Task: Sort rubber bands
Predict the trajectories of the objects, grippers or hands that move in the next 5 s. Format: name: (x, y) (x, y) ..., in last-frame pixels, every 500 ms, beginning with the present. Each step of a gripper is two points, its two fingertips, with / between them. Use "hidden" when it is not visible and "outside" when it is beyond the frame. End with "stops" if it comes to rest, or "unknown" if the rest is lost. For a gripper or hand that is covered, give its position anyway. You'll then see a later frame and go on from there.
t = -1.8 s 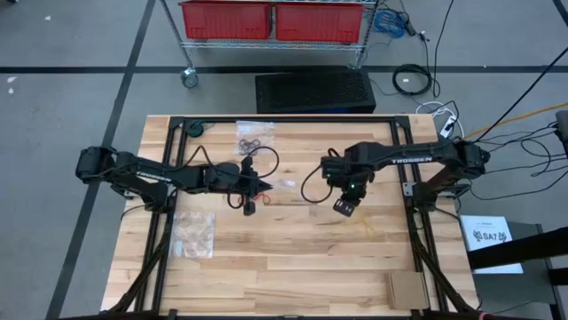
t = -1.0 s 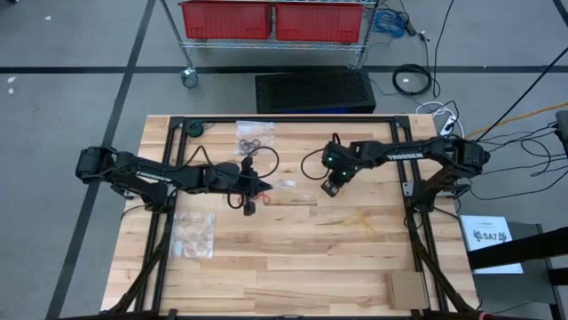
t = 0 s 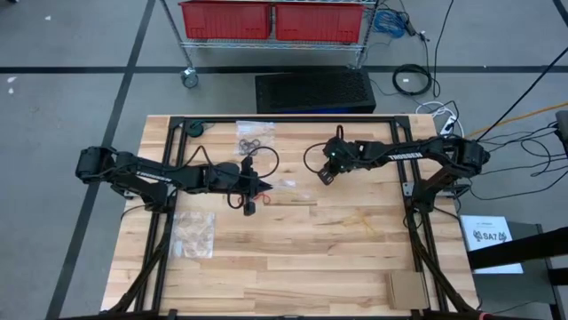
robot's right gripper: (325, 168)/(328, 164) (329, 172)/(338, 165) (326, 172)/(338, 164) (329, 174)/(335, 170) (322, 181)/(322, 181) (295, 182)/(295, 182) (288, 191)/(288, 191) (286, 186)/(286, 186) (284, 190)/(284, 190) (283, 193)/(286, 186) (278, 189)/(278, 186)

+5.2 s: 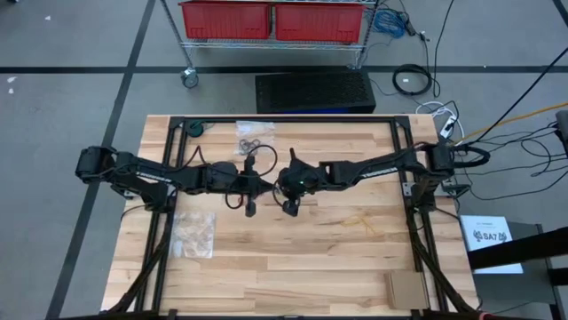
robot's right gripper: (276, 191)/(276, 191) (277, 200)/(277, 200) (281, 193)/(282, 191) (279, 199)/(283, 187) (293, 193)/(298, 181) (328, 203)/(332, 194) (380, 224)/(380, 224) (378, 234)/(378, 234) (366, 235)/(366, 235) (334, 224)/(334, 224) (350, 226)/(351, 218)

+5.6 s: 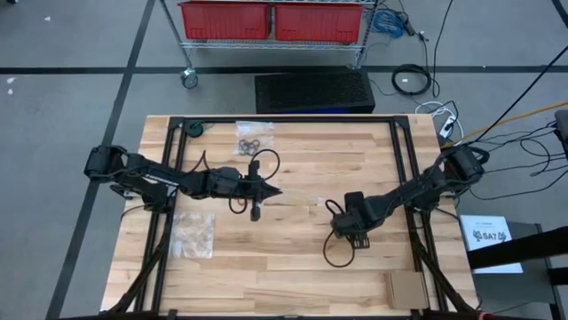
robot's right gripper: (353, 229)/(351, 214) (350, 225)/(349, 220) (336, 233)/(336, 233) (308, 223)/(308, 223) (302, 199)/(302, 199) (305, 189)/(305, 189) (308, 187)/(308, 187) (310, 182)/(310, 182) (310, 183)/(310, 183) (308, 183)/(308, 183) (306, 187)/(306, 187)

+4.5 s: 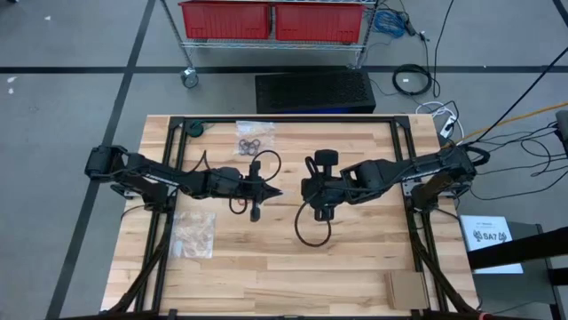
clear plastic zip bag: (298, 197) (298, 198) (298, 198) (297, 198) (296, 197) (296, 197) (297, 197) (297, 201) (298, 213) (301, 227) (298, 227)
yellow rubber band: hidden hidden hidden hidden hidden hidden hidden (296, 201) (297, 209) (302, 222) (303, 223)
robot's left gripper: (282, 193)/(282, 193) (282, 193)/(282, 193) (282, 193)/(282, 193) (282, 193)/(282, 193) (282, 193)/(282, 193) (282, 193)/(282, 193) (282, 193)/(282, 193) (282, 195)/(282, 195) (282, 208)/(282, 208) (292, 215)/(290, 222) (288, 219)/(285, 227)
robot's right gripper: (308, 183)/(308, 183) (306, 187)/(306, 187) (303, 196)/(303, 196) (301, 195)/(301, 195) (295, 196)/(295, 196) (296, 203)/(297, 196) (300, 195)/(302, 185) (339, 196)/(341, 187) (327, 218)/(327, 218) (318, 222)/(318, 222) (314, 219)/(314, 219)

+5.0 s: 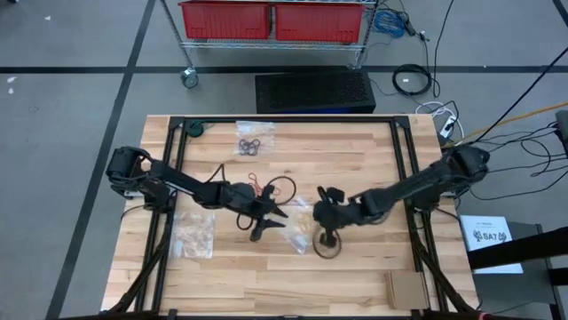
clear plastic zip bag: (298, 227) (301, 224) (305, 222) (314, 225) (324, 228) (323, 227) (320, 227) (320, 227) (314, 215) (306, 201) (303, 200)
yellow rubber band: (303, 223) (308, 223) (313, 224) (323, 228) (332, 232) (330, 232) (327, 231) (328, 231) (319, 219) (307, 204) (306, 204)
robot's left gripper: (288, 219)/(285, 227) (275, 250)/(275, 250) (273, 248)/(273, 248) (273, 243)/(273, 243) (274, 237)/(274, 237) (265, 222)/(265, 222) (263, 223)/(264, 226) (264, 218)/(266, 223) (259, 193)/(261, 196) (280, 191)/(280, 193) (284, 191)/(285, 201)
robot's right gripper: (314, 219)/(314, 219) (298, 202)/(298, 202) (329, 208)/(329, 208) (327, 230)/(327, 230) (318, 223)/(318, 223) (316, 206)/(316, 206) (302, 214)/(300, 206) (302, 214)/(301, 209) (301, 191)/(301, 191) (309, 184)/(309, 184) (303, 186)/(303, 186)

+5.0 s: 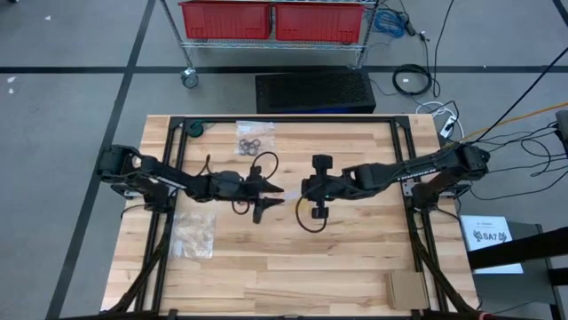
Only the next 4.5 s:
robot's left gripper: (284, 191)/(285, 201) (284, 190)/(285, 199) (284, 187)/(284, 188) stops
robot's right gripper: (303, 186)/(303, 186) (302, 186)/(302, 186) (302, 189)/(302, 189) (289, 193)/(290, 186) (283, 192)/(284, 184) (285, 188)/(285, 187) stops

